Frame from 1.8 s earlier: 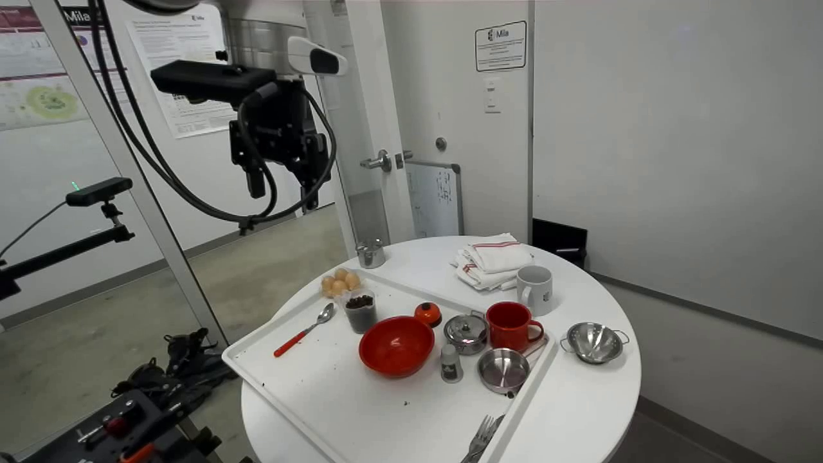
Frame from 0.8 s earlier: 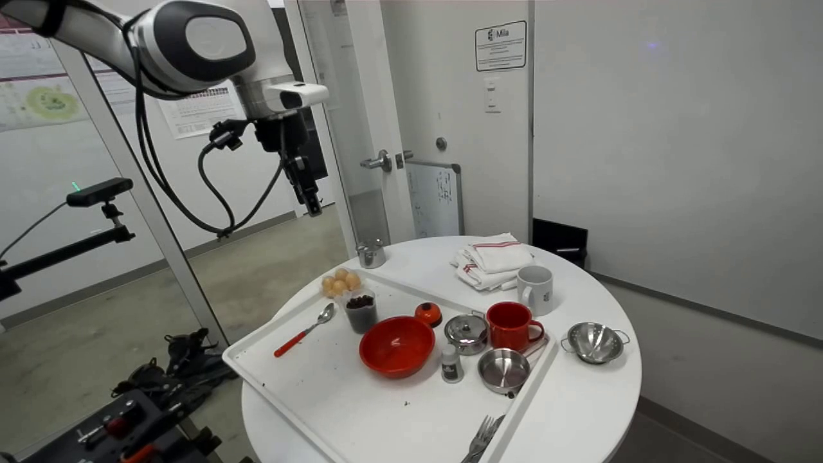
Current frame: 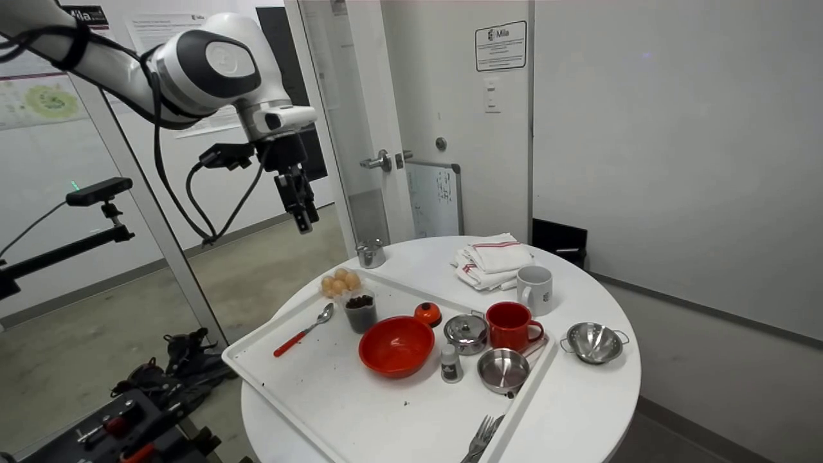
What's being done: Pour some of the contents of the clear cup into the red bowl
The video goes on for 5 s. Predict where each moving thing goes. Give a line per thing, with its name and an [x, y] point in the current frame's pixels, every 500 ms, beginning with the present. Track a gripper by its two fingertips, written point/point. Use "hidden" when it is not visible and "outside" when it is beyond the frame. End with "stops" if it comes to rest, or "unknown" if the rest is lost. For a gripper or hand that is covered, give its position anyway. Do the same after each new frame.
gripper: [311, 231]/[316, 221] [291, 257]/[313, 245] [287, 262]/[314, 251] [288, 271]/[316, 260] [303, 276]/[330, 267] [314, 281]/[338, 273] [323, 287]/[346, 281] [327, 297]/[350, 291] [327, 290]/[352, 282] [328, 292]/[355, 283] [326, 297]/[353, 289]

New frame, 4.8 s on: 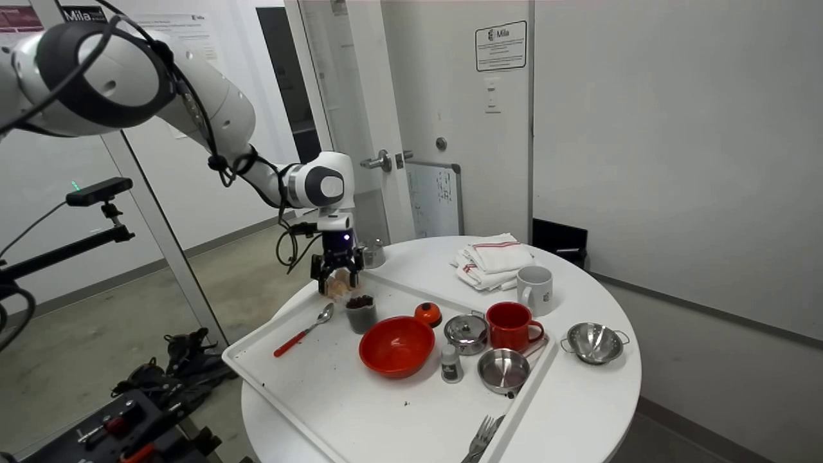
clear cup with dark contents: [360, 310] [360, 310] [363, 310] [366, 311] [371, 303] [372, 297] [368, 297] [363, 297] [362, 295] [362, 290] [361, 286]
gripper: [326, 296]/[353, 287] [332, 298]/[351, 292] [340, 301]/[348, 298] [343, 301]/[352, 299] [351, 295]/[359, 292] [349, 278]/[356, 275] [348, 273]/[355, 270] [340, 281]/[347, 278] [335, 287]/[343, 284] [337, 279]/[345, 277] [344, 268]/[352, 266]

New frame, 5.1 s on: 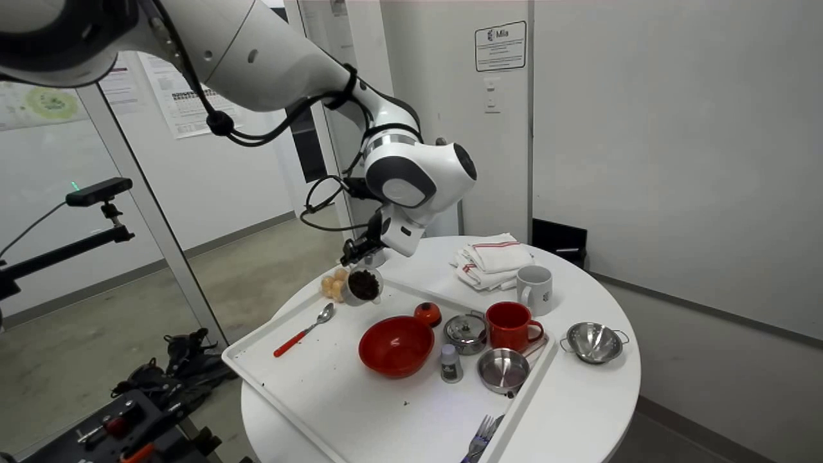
clear cup with dark contents: [361, 286] [358, 284] [359, 281] [356, 280] [353, 279] [350, 278] [348, 277] [346, 275] [345, 280] [345, 279] [354, 282]
gripper: [343, 267]/[352, 265] [340, 264]/[349, 262] [345, 262]/[354, 259] [342, 261]/[351, 257] [339, 259]/[348, 256] [337, 259]/[345, 255] [334, 257]/[342, 253] [332, 257]/[341, 253] [333, 261]/[341, 258] [327, 259]/[334, 257] [334, 261]/[342, 260]

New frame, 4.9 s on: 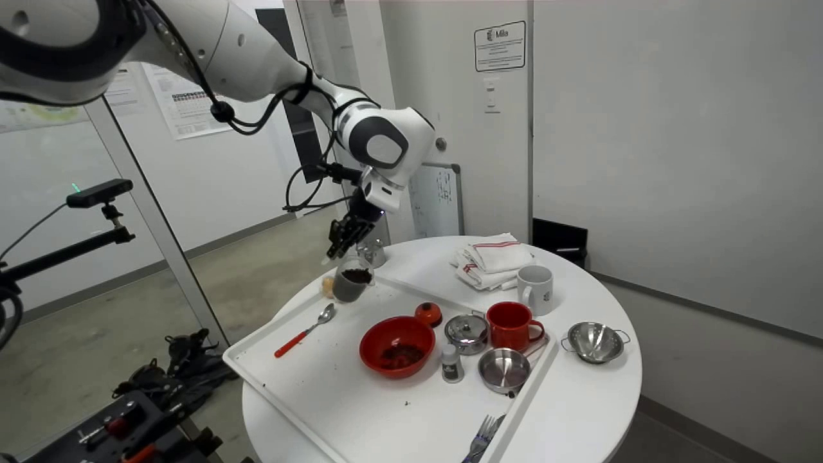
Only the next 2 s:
clear cup with dark contents: [352, 279] [359, 289] [355, 302] [356, 318] [355, 319]
gripper: [330, 260]/[338, 259] [341, 269]/[350, 268] [334, 285]/[343, 285] [337, 299]/[345, 298] [337, 298]/[356, 297]

